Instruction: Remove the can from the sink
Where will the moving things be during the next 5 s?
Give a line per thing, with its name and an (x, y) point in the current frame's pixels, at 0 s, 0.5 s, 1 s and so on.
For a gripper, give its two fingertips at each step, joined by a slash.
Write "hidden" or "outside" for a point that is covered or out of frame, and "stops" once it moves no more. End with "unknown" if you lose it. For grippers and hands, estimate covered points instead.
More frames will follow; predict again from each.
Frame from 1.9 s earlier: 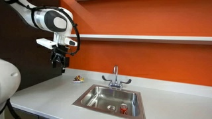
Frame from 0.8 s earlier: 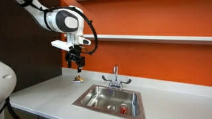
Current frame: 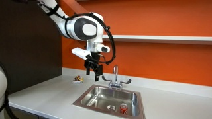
gripper: (97, 81)/(88, 75) (105, 88)/(97, 82) (109, 95)/(101, 88) (109, 94)/(101, 88) (110, 97)/(102, 91) (117, 100)/(109, 93) (123, 103)/(115, 96) (126, 108)/(118, 101) (126, 112)/(118, 105) (128, 113)/(119, 106) (128, 113)/(120, 106)

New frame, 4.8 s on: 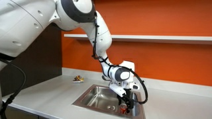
red soda can: (124, 112) (124, 112) (124, 112) (123, 112) (123, 111) (124, 110) (124, 110) (124, 104) (122, 98) (118, 93) (110, 90)
gripper: (128, 113)/(120, 106) (129, 113)/(120, 107) (128, 114)/(120, 107) (128, 114)/(119, 107) (126, 114)/(120, 109) (126, 114)/(120, 109) (126, 112)/(121, 107) (127, 105)/(121, 101) (124, 99)/(119, 95) (122, 93)/(116, 89) (114, 88)/(108, 86)

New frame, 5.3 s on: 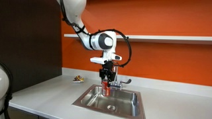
red soda can: (106, 88) (97, 88) (88, 88) (80, 88) (73, 89) (69, 89) (68, 89) stops
gripper: (109, 87)/(103, 85) (99, 86)/(93, 84) (90, 86)/(84, 84) (84, 86)/(77, 85) (77, 87)/(70, 86) (73, 87)/(66, 86) (72, 87)/(65, 86) (72, 88)/(65, 87) (72, 87)/(66, 86) (72, 88)/(65, 87) (73, 89)/(64, 87)

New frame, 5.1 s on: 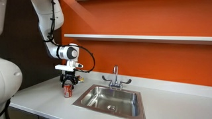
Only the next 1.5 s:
gripper: (73, 89)/(64, 87) (74, 87)/(64, 85) (75, 82)/(65, 80) (79, 77)/(69, 76)

